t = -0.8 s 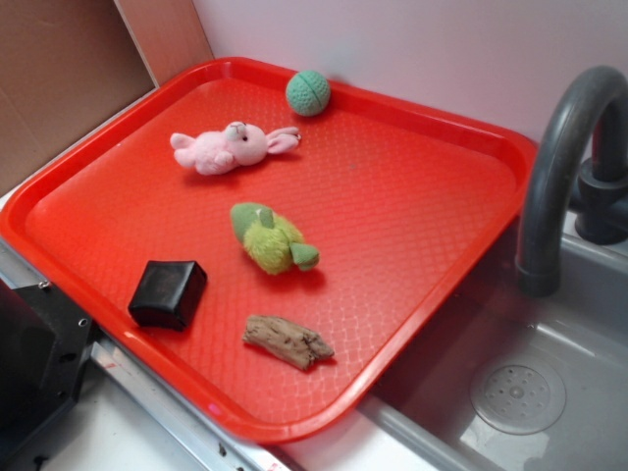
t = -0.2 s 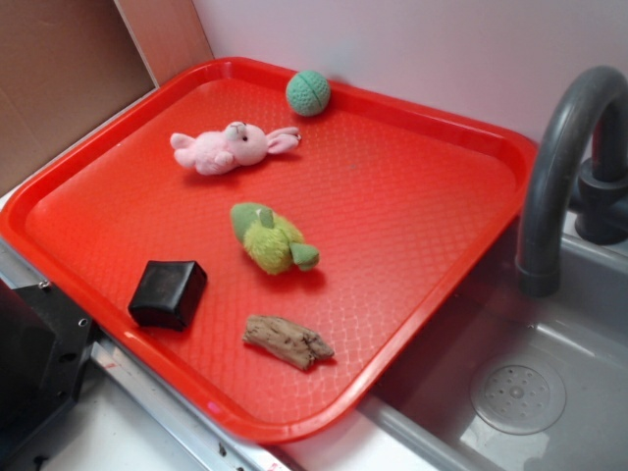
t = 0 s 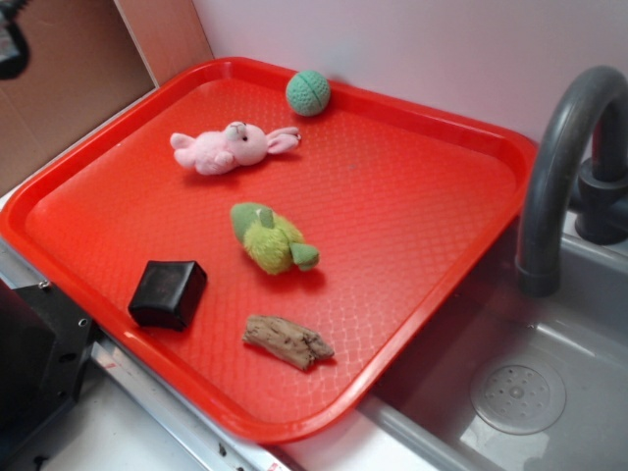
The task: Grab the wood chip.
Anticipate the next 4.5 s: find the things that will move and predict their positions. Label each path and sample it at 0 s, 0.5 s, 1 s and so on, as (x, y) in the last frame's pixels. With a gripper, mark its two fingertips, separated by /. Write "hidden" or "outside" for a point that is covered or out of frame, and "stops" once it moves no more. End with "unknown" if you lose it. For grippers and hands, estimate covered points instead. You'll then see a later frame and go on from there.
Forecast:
brown wood chip: (287, 341) (287, 341) (287, 341) (287, 341) (288, 342) (288, 342) (288, 343) (289, 344) (279, 287) (212, 133)
green plush toy: (272, 239) (272, 239) (272, 239) (272, 239) (272, 239) hidden hidden hidden (276, 230) (246, 255)
black robot gripper: outside outside (200, 178)/(224, 120) (235, 266)/(264, 202) (260, 318)/(286, 260) (267, 333)/(288, 283) (274, 348)/(291, 307) (280, 362)/(293, 328) (269, 305)/(282, 271) (202, 148)/(207, 116)

